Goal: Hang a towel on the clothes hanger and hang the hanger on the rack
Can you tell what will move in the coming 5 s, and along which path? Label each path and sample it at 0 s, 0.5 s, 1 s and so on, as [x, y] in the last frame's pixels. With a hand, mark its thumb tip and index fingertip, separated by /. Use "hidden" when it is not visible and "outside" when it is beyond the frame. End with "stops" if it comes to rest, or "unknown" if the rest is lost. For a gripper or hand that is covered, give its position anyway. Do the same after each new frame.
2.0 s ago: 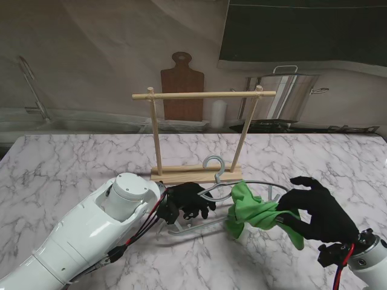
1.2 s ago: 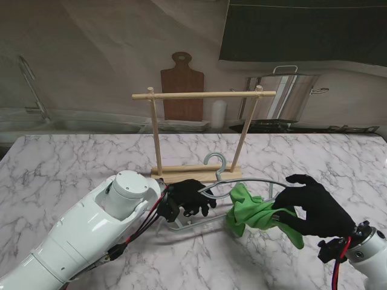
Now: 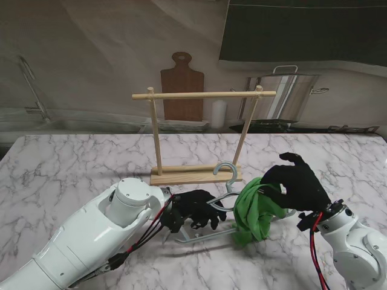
grey plastic clothes hanger: [233, 208] [233, 208] [233, 207] [229, 198] [224, 186] [222, 177] [221, 175] [220, 176] [217, 174] [216, 176] [216, 189]
green towel: [256, 210] [258, 204] [257, 203] [251, 205] [244, 207] [238, 203] [236, 200] [236, 205] [233, 203] [230, 202] [227, 215]
left black-gloved robot hand: [214, 205]/[224, 219] [214, 205]/[224, 219] [213, 204]/[223, 218] [208, 196]/[219, 210] [203, 186]/[214, 198] [201, 178]/[212, 190] [200, 176]/[211, 188] [199, 177]/[210, 190] [196, 175]/[207, 187] [195, 177]/[206, 189] [195, 188]/[202, 200]
right black-gloved robot hand: [259, 190]/[261, 182] [267, 179]/[269, 171] [268, 175]/[270, 167] [261, 187]/[263, 179] [255, 205]/[257, 196] [247, 221]/[249, 212] [240, 232]/[239, 218] [244, 238]/[241, 223] [253, 239]/[250, 224] [256, 229]/[252, 212] [256, 209]/[254, 180]

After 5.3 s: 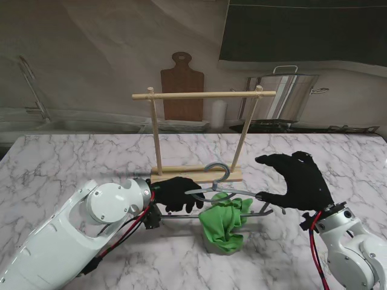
grey plastic clothes hanger: [215, 197] [219, 195] [220, 193] [220, 191] [222, 189] [226, 185] [228, 186] [230, 182] [237, 165] [233, 145] [231, 128]
green towel: [224, 223] [227, 222] [227, 221] [228, 219] [230, 219] [233, 218] [235, 216] [239, 214] [246, 198] [240, 181] [239, 166]
left black-gloved robot hand: [195, 195]/[200, 207] [198, 193]/[204, 205] [199, 191]/[205, 204] [199, 188]/[206, 200] [203, 189]/[209, 188] [206, 185]/[211, 164] [210, 188]/[209, 160] [201, 181]/[200, 155] [166, 173]/[164, 154] [147, 173]/[144, 160] [144, 175]/[140, 165]
right black-gloved robot hand: [256, 196]/[256, 159] [235, 195]/[237, 172] [224, 194]/[227, 180] [224, 191]/[226, 179] [225, 189]/[228, 177] [229, 187]/[232, 174] [233, 185]/[235, 174] [236, 181]/[238, 171] [245, 165]/[248, 155] [243, 144]/[248, 136] [239, 129]/[245, 121]

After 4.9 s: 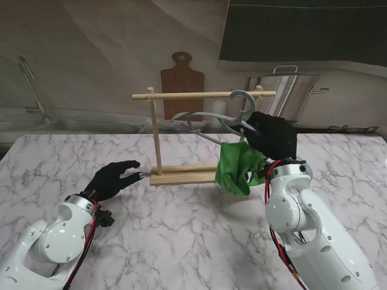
grey plastic clothes hanger: [233, 129] [225, 124] [221, 121] [219, 124] [215, 124] [217, 124] stops
green towel: [241, 167] [231, 161] [226, 158] [222, 159] [214, 159] [219, 158] stops
left black-gloved robot hand: [144, 175]/[140, 164] [143, 176]/[139, 165] [142, 176]/[138, 166] [143, 176]/[140, 166] [144, 175]/[141, 166] [145, 175]/[141, 166] [144, 174]/[140, 164] [143, 169]/[139, 159] [145, 165]/[142, 156] [145, 166]/[142, 157] [155, 170]/[152, 163]
right black-gloved robot hand: [241, 130]/[247, 122] [231, 124]/[236, 116] [226, 121]/[231, 114] [222, 124]/[227, 116] [213, 132]/[223, 119] [216, 130]/[227, 116] [239, 129]/[248, 114] [262, 143]/[271, 122] [216, 172]/[217, 144] [177, 188]/[171, 164] [200, 182]/[195, 170]

